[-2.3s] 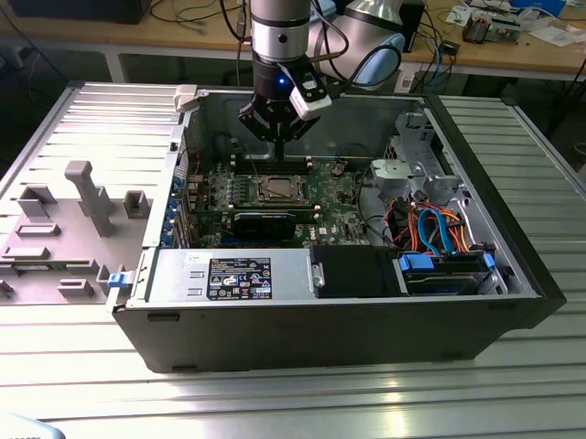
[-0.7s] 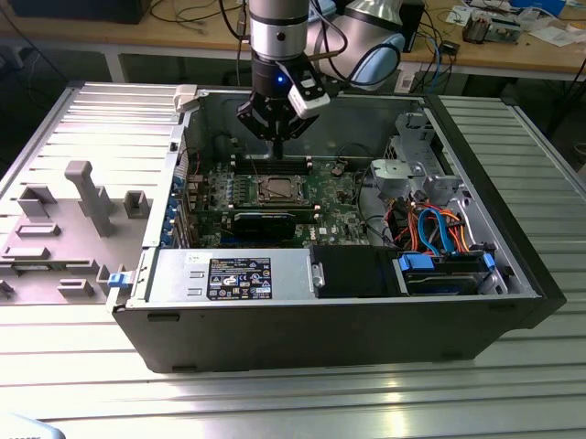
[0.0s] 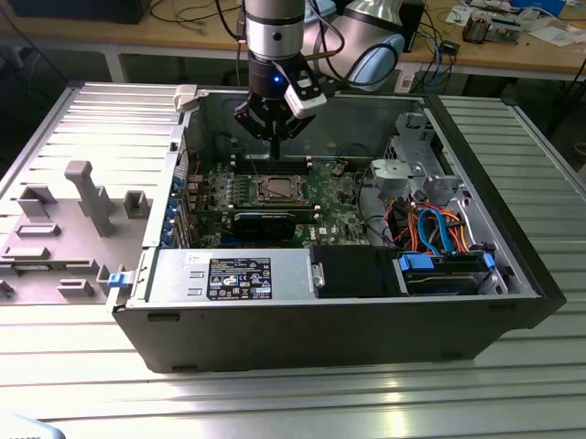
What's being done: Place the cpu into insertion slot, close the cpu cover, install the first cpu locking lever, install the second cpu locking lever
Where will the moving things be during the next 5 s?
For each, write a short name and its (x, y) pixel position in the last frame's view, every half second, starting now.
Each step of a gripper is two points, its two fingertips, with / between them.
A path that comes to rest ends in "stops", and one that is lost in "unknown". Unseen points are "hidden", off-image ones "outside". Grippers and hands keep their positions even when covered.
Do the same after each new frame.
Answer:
gripper: (275, 157)/(275, 157) (274, 157)/(274, 157) (273, 157)/(272, 157) (272, 157)/(271, 157) (271, 157)/(271, 157) (270, 157)/(270, 157) (269, 157)/(269, 157) (267, 157)/(266, 157) (264, 158)/(264, 158) (261, 158)/(261, 158) (259, 158)/(259, 158)

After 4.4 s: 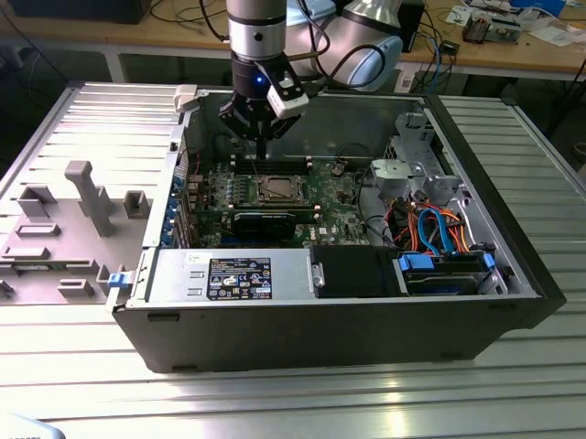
gripper: (262, 158)/(261, 158) (260, 158)/(259, 158) (258, 158)/(258, 158) (256, 158)/(256, 158) (253, 158)/(252, 158) (249, 158)/(249, 158) (246, 159)/(246, 159) (242, 159)/(241, 159) (240, 156)/(240, 156) (243, 153)/(242, 153) (246, 153)/(245, 153)

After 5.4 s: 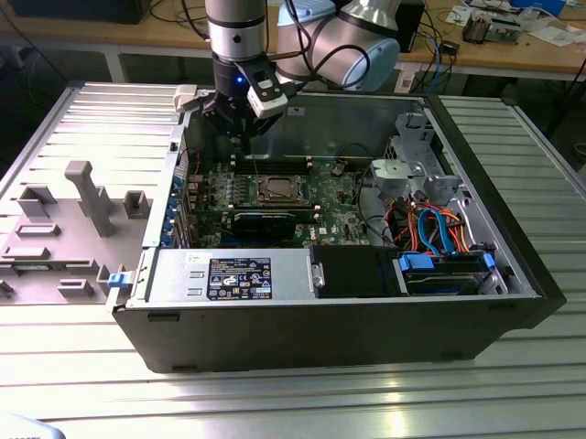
metal CPU locking lever: (254, 159) (254, 159) (255, 159) (255, 159) (255, 159) (256, 159) (257, 158) (259, 158) (261, 158) (270, 163) (275, 166)

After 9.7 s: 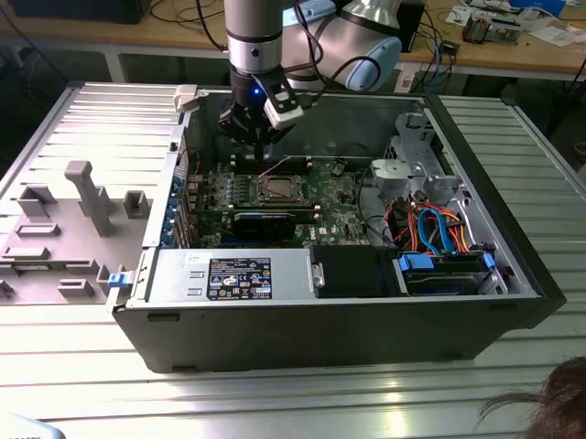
gripper: (259, 160)/(259, 160) (260, 161)/(260, 161) (262, 161)/(261, 161) (263, 163)/(262, 163) (266, 167)/(265, 167) (267, 168)/(266, 168) (271, 169)/(270, 169) (276, 171)/(276, 171) (280, 172)/(279, 172) (282, 173)/(282, 173) (284, 174)/(283, 174)

